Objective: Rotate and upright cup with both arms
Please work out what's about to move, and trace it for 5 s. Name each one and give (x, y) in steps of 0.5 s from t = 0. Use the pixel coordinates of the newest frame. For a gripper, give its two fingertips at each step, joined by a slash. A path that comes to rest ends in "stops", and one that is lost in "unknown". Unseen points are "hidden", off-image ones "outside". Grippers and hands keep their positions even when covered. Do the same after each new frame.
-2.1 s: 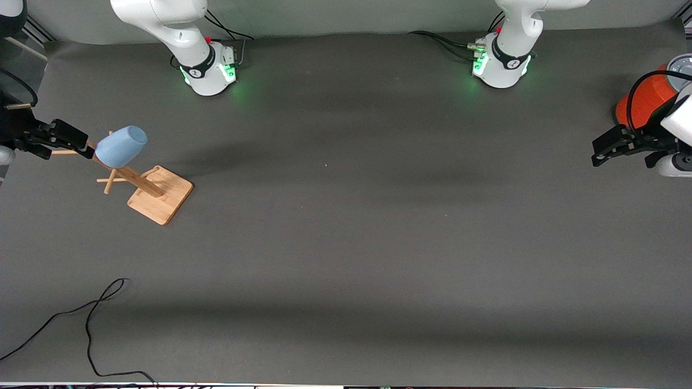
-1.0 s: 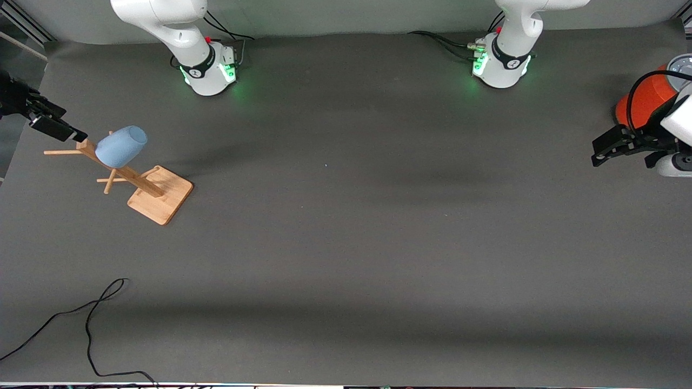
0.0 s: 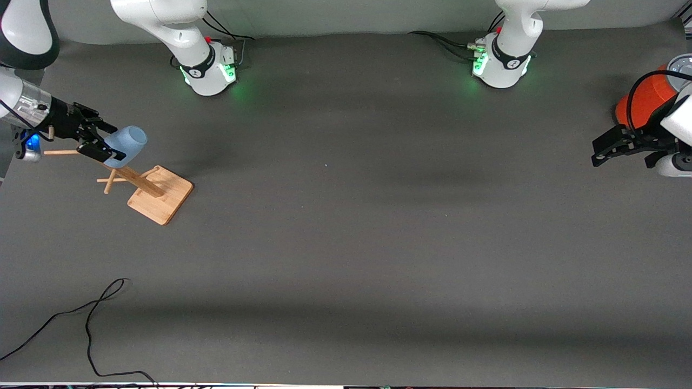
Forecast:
light blue cup: (121, 146) (123, 146) (129, 143) (165, 135) (219, 139) (275, 148) (332, 158) (354, 163) stops
robot's left gripper: (596, 162)/(646, 163) (596, 162)/(646, 163) (596, 162)/(646, 163) (596, 162)/(646, 163) (596, 162)/(646, 163) (596, 162)/(646, 163) (596, 162)/(646, 163) (596, 162)/(646, 163) (596, 162)/(646, 163) (594, 159)/(643, 159) (582, 152)/(630, 154)
robot's right gripper: (115, 132)/(123, 157) (124, 136)/(130, 157) (128, 135)/(133, 156) (157, 124)/(161, 147) (259, 121)/(265, 145) (311, 145)/(318, 167) (342, 153)/(348, 174) (351, 152)/(356, 172) (351, 151)/(357, 175) (353, 140)/(362, 165) (324, 154)/(342, 180)

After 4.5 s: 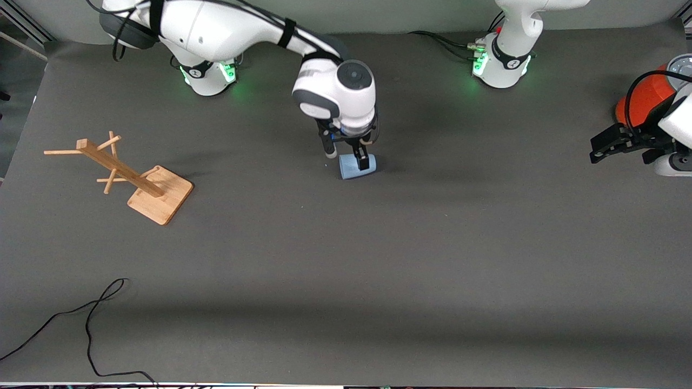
robot's left gripper: (594, 159)/(644, 159) (584, 154)/(632, 155) (513, 141)/(559, 142) (418, 144)/(460, 140) (344, 143)/(380, 133) (319, 145)/(348, 134) (328, 155)/(352, 144) (336, 161)/(359, 150) (348, 165)/(365, 156) (357, 161)/(359, 160) (359, 169)/(361, 168)
robot's right gripper: (353, 142)/(361, 167) (328, 150)/(345, 177) (252, 197)/(279, 221) (126, 214)/(157, 229) (63, 182)/(101, 189) (47, 168)/(86, 172) (50, 164)/(89, 168) (48, 164)/(87, 167) (46, 162)/(86, 165) (48, 160)/(87, 164) (53, 163)/(92, 167)

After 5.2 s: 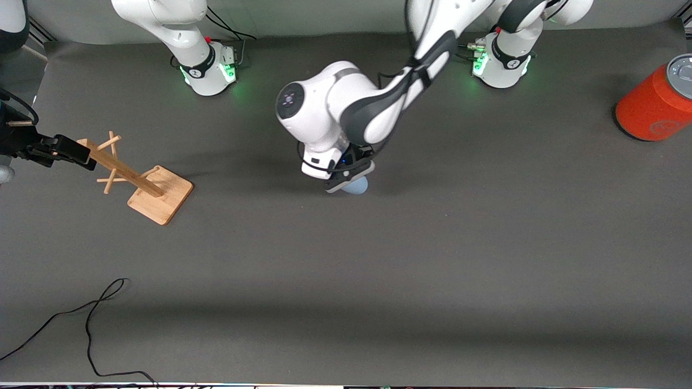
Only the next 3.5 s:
light blue cup: (351, 178) (360, 171) (372, 168) stops
robot's left gripper: (361, 174)/(362, 173) (372, 168)/(373, 168) (383, 166)/(385, 166) (379, 168)/(380, 168) (374, 172)/(379, 171) (367, 163)/(394, 159) (433, 140)/(470, 137) (531, 139)/(572, 138)
robot's right gripper: (54, 163)/(93, 166) (75, 167)/(115, 167) (79, 169)/(119, 169) (70, 172)/(110, 172) (58, 172)/(98, 173) stops

